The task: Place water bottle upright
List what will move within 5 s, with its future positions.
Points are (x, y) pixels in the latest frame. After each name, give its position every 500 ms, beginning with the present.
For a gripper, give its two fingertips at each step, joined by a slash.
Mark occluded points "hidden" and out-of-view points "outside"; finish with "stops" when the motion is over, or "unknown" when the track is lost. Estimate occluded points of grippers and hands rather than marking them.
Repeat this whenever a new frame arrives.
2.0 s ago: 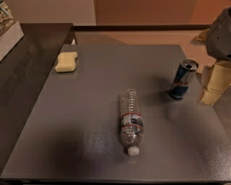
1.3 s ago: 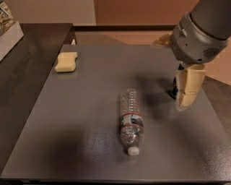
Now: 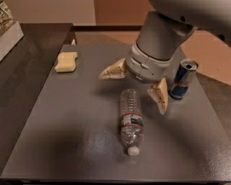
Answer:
clear plastic water bottle: (132, 120) (132, 120) (132, 120) (132, 120) (132, 120) (131, 119) (128, 113) (116, 100) (102, 91) (94, 85) (91, 77)
robot gripper: (99, 77)/(163, 113) (101, 93)/(169, 114) (104, 109)/(172, 119) (104, 120)/(172, 123) (111, 125)/(161, 126) (117, 125)/(147, 127) (115, 120)/(140, 123) (103, 107)/(124, 115) (89, 90)/(107, 104) (85, 78)/(95, 96) (83, 71)/(85, 89)

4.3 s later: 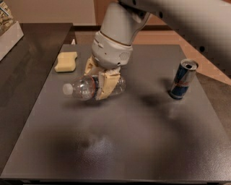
clear plastic water bottle: (95, 87) (92, 80) (89, 75) (87, 72) (85, 70) (85, 71) (83, 70) (79, 76) (77, 80) (76, 85) (76, 89)
robot gripper: (86, 80)/(98, 99) (84, 73)/(88, 91) (81, 69)/(83, 86) (78, 67)/(80, 83) (76, 65)/(78, 81) (77, 65)/(78, 81) (76, 64)/(75, 81) (72, 68)/(69, 85) (70, 72)/(67, 90) (71, 76)/(67, 94) (71, 81)/(67, 99)

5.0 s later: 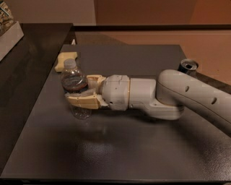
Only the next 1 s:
robot gripper: (71, 81)/(67, 99) (74, 77)/(65, 105) (85, 66)/(64, 123)

